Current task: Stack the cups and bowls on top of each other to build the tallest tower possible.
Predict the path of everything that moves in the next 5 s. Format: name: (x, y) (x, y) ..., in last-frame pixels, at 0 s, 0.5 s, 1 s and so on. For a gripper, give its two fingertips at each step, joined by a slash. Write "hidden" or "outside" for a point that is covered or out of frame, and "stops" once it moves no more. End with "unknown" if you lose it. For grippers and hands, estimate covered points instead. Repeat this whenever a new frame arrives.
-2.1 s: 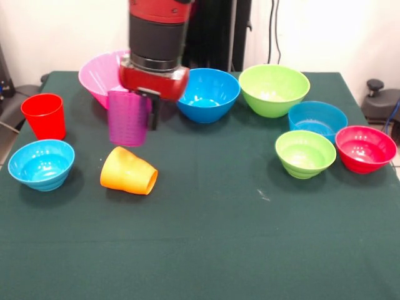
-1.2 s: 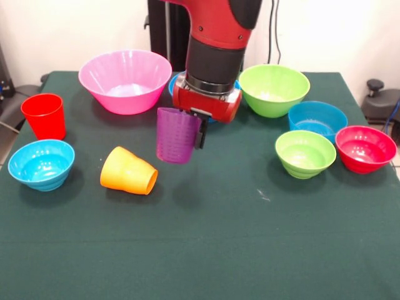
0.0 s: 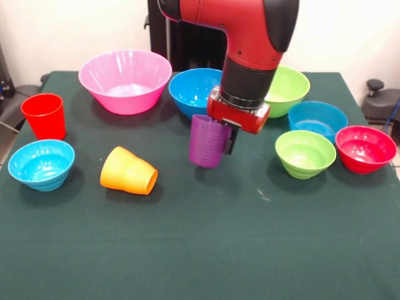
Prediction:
purple cup: (209, 141) (205, 143) (200, 147) (195, 149) (188, 153) (182, 152) (177, 152) (176, 152) (172, 152) (169, 156) (165, 158)
orange cup: (127, 172) (127, 172) (127, 172) (127, 172) (127, 172) (127, 172) (127, 172) (127, 172) (127, 172) (127, 173) (120, 180)
gripper: (225, 153)/(225, 153) (220, 157)/(220, 157) (215, 161)/(215, 161) (208, 168)/(208, 168) (201, 173)/(201, 173) (202, 175)/(196, 172) (204, 181)/(184, 172) (203, 181)/(184, 172) (197, 178)/(178, 169) (178, 169)/(159, 159) (172, 162)/(153, 152)

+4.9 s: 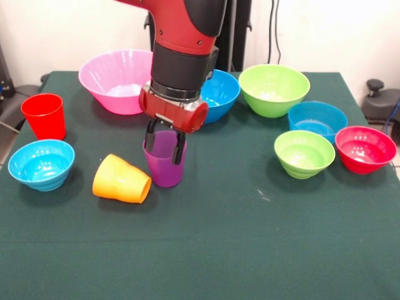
gripper: (172, 163)/(153, 153) (179, 162)/(159, 153) (188, 158)/(167, 149) (224, 142)/(201, 133) (258, 134)/(234, 125) (239, 126)/(215, 117) (211, 107)/(186, 97) (140, 79)/(118, 69) (104, 73)/(85, 63) (124, 81)/(104, 71) (153, 86)/(131, 76)

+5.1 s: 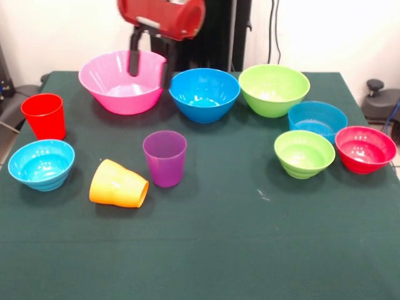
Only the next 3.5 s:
gripper: (156, 86)/(134, 76) (217, 100)/(192, 90) (251, 122)/(228, 113) (245, 135)/(224, 125) (248, 136)/(228, 125) (237, 133)/(216, 122) (240, 122)/(216, 110) (249, 123)/(224, 111)

